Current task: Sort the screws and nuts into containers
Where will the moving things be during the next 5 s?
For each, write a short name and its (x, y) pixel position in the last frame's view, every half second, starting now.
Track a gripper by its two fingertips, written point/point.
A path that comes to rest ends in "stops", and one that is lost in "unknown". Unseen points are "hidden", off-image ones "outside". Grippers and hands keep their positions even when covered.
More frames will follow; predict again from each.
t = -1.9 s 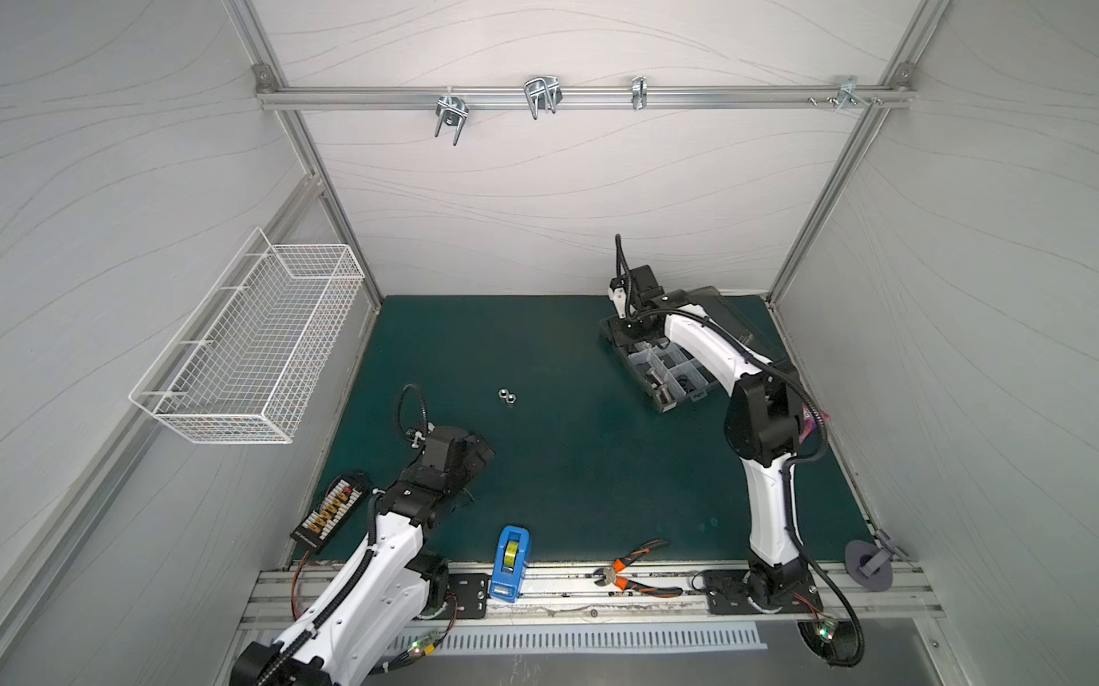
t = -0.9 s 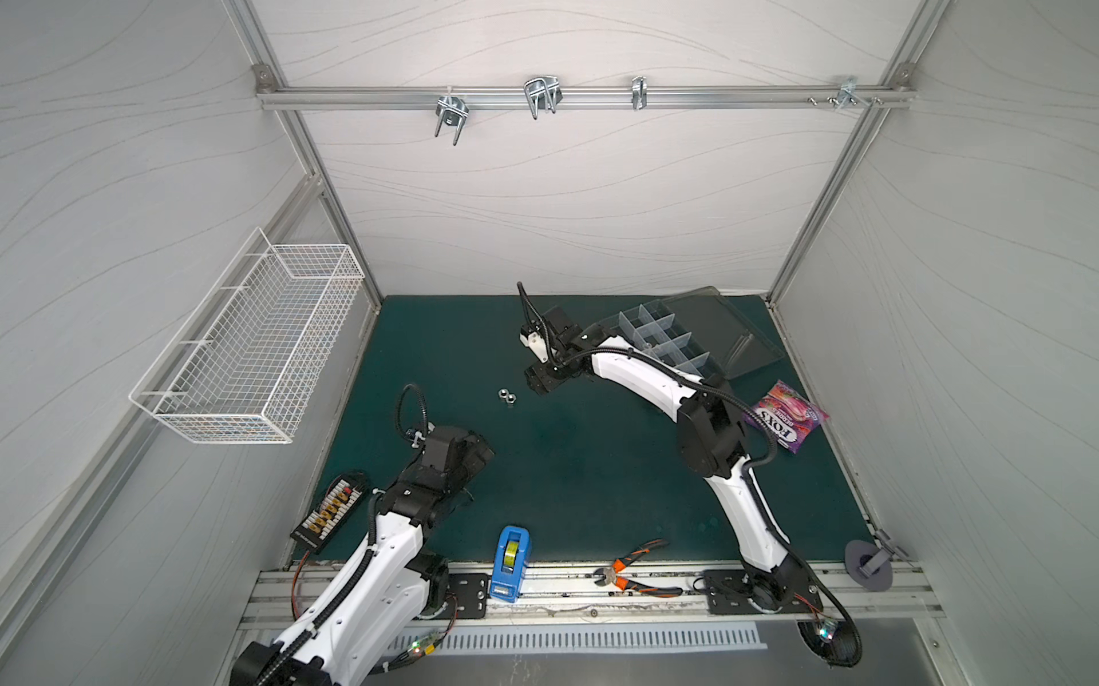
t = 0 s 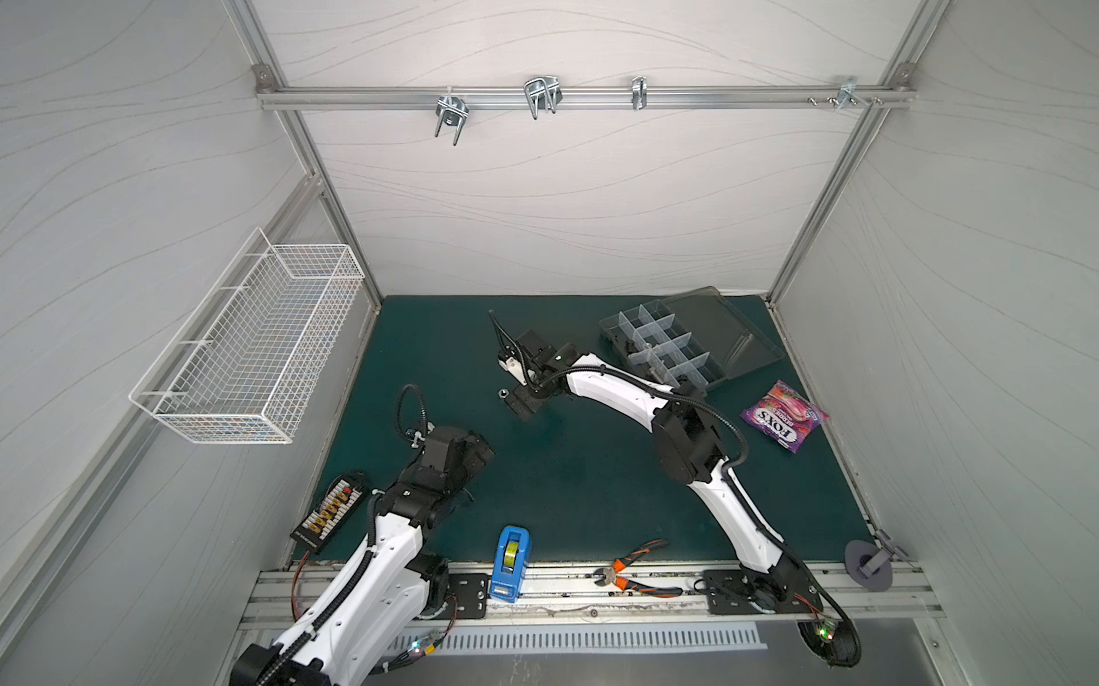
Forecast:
right gripper: (513, 406)/(522, 398) (508, 405)/(517, 396) (508, 403)/(515, 396) (509, 403)/(515, 396) (510, 403)/(515, 396) (523, 403)/(528, 396) (589, 365)/(594, 359) (642, 335)/(649, 332) (651, 338)/(658, 334) stops

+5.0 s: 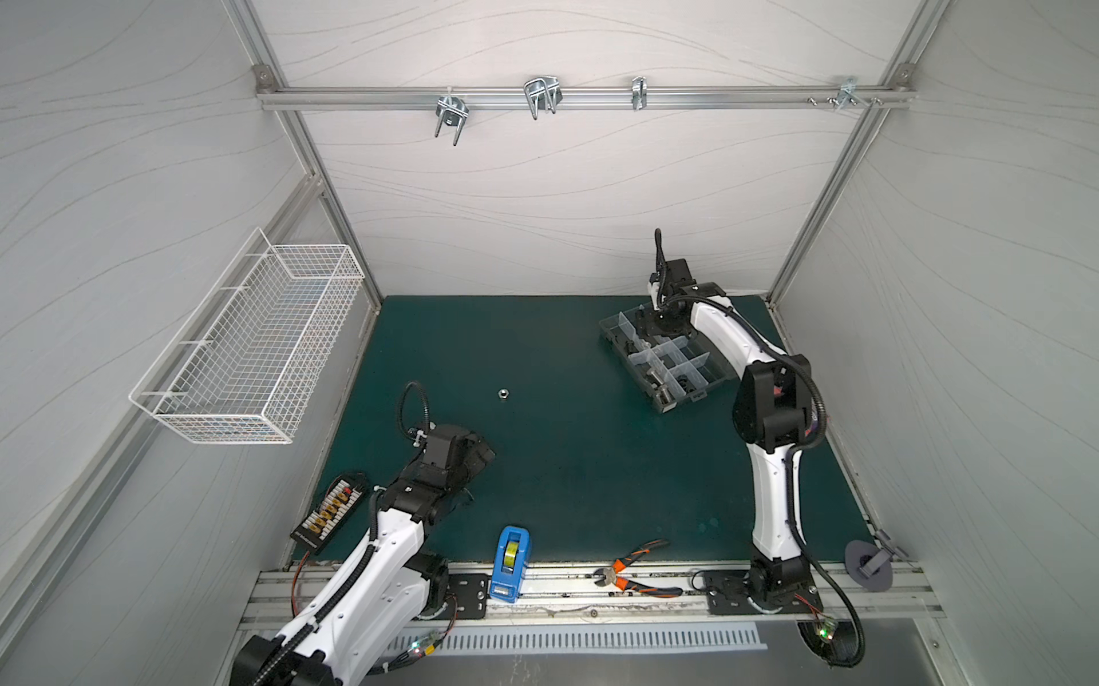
right gripper: (651, 334)/(661, 329) (587, 353)/(596, 345) (549, 376)/(557, 368) (527, 388)/(536, 379) (513, 398)/(521, 389) (503, 403)/(512, 394) (503, 401)/(512, 393) (501, 398)/(508, 389) (501, 396)/(507, 389) (510, 401)/(515, 394) (565, 368)/(571, 361)

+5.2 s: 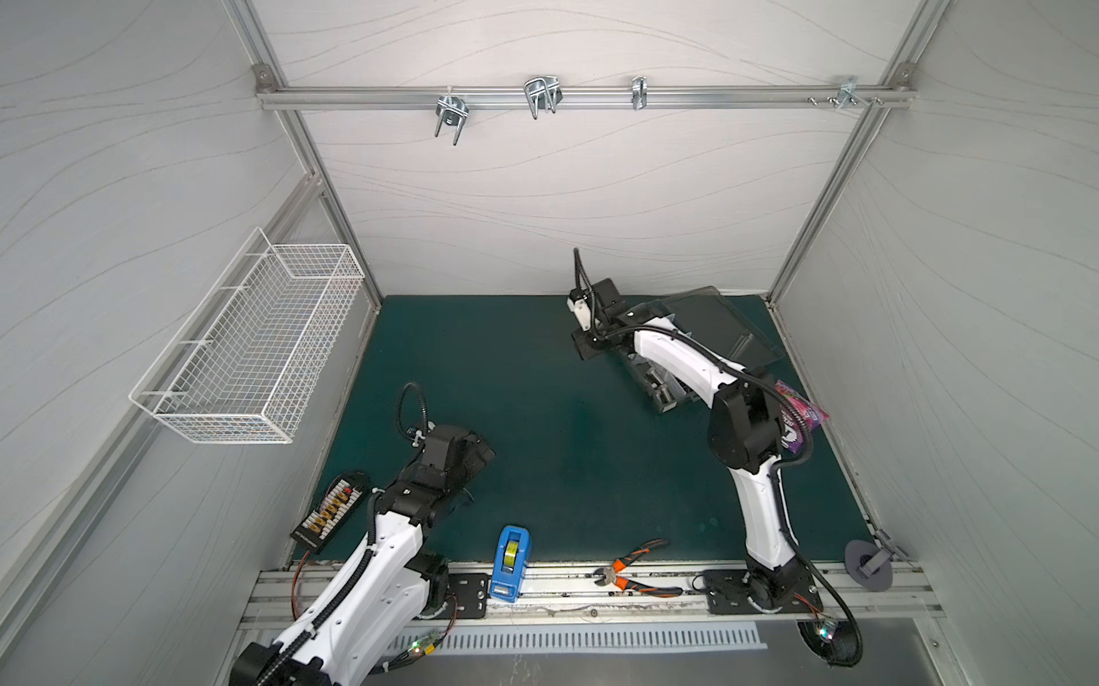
left gripper: (457, 494)/(472, 499) (457, 494)/(472, 499) (457, 494)/(472, 499) (456, 493)/(472, 498) (454, 487)/(469, 492) (451, 480)/(467, 485) (446, 468)/(465, 472) (441, 456)/(462, 460) (439, 450)/(461, 453) stops
right gripper: (584, 357)/(589, 350) (650, 332)/(657, 328) (655, 334)/(662, 330) (652, 340)/(660, 335) (657, 346)/(665, 340) (663, 356)/(672, 349) (681, 386)/(692, 384) (698, 416)/(712, 419) stops

